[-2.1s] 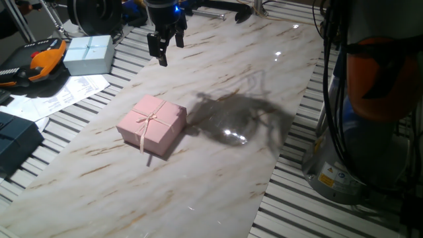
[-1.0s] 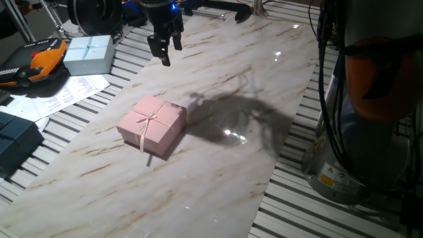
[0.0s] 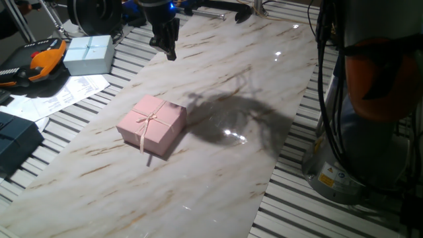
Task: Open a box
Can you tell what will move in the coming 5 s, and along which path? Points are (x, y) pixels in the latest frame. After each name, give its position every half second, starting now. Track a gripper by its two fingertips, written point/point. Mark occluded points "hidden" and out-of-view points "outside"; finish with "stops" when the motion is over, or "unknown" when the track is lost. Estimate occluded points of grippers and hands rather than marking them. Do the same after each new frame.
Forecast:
gripper: (171, 58)/(172, 57) (168, 61)/(168, 61) (162, 79)/(162, 79) (158, 87)/(158, 87) (158, 95)/(158, 95) (157, 99)/(157, 99) (157, 100)/(157, 100) stops

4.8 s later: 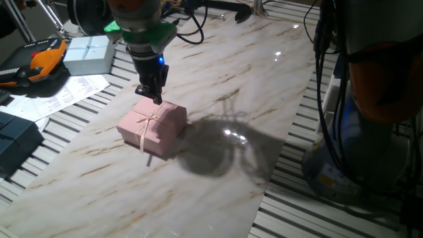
gripper: (156, 101)/(156, 101) (153, 105)/(153, 105) (151, 108)/(151, 108) (147, 112)/(154, 106) (144, 116)/(155, 106) (145, 116)/(154, 108) (145, 116)/(154, 109) (144, 118)/(155, 109) (145, 119)/(154, 111) stops

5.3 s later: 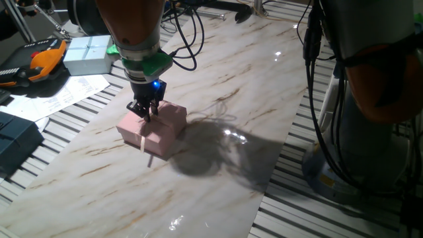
pink box lid with ribbon bow: (152, 120) (152, 120) (152, 120) (152, 119) (151, 115) (152, 109) (152, 103) (156, 97) (160, 91) (167, 86) (173, 81)
gripper: (146, 118)/(153, 112) (149, 115)/(150, 114) (149, 114)/(150, 114) (149, 112)/(150, 111) (148, 110)/(149, 109) (148, 103)/(149, 102) (148, 95)/(149, 94) (151, 87)/(152, 86) (157, 80)/(158, 79) (165, 73)/(166, 72) (172, 71)/(173, 71)

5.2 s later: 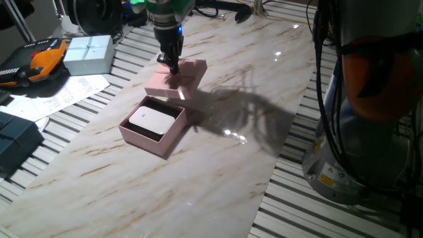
pink box lid with ribbon bow: (176, 79) (176, 79) (176, 79) (176, 79) (178, 75) (180, 72) (182, 75) (183, 79) (184, 83) (185, 86) (186, 89)
gripper: (173, 71)/(174, 70) (173, 71)/(174, 71) (173, 71)/(174, 70) (173, 71)/(174, 71) (175, 64)/(175, 64) (177, 64)/(177, 63) (177, 68)/(178, 67) (179, 71)/(180, 70) (182, 75)/(182, 75) (183, 78)/(183, 78) (183, 81)/(184, 80)

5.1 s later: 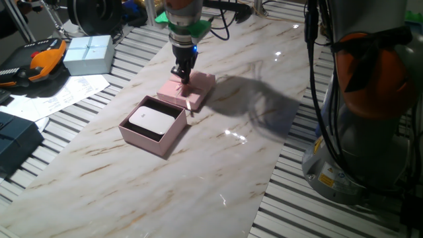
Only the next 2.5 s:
gripper: (183, 82)/(184, 81) (184, 84)/(186, 82) (184, 76)/(185, 75) (181, 66)/(181, 66) stops

